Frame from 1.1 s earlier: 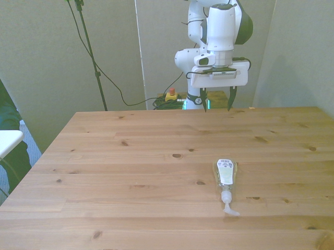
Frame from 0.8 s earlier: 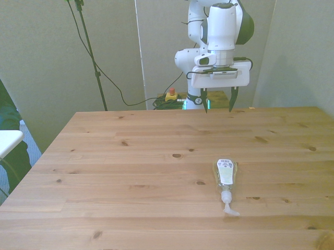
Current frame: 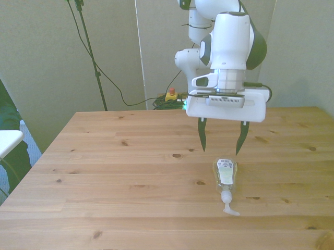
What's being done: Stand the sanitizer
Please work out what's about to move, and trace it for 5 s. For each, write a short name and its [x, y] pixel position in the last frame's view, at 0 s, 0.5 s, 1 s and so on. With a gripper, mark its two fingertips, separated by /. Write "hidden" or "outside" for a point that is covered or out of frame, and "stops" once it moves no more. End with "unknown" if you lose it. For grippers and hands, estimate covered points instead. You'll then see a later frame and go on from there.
clear sanitizer pump bottle: [226, 181] [226, 181] [226, 181] [226, 178] [227, 176] [227, 157] [208, 153] [203, 172] [203, 183] [207, 181] [210, 177]
robot gripper: [204, 152]/[236, 155] [209, 188]/[243, 194] [207, 196]/[239, 204] [213, 194]/[236, 199] [219, 192]/[233, 194] [217, 162]/[230, 164] [196, 148]/[208, 152] [191, 163]/[203, 169] [191, 176]/[204, 182] [194, 175]/[209, 182] [196, 169]/[224, 182]

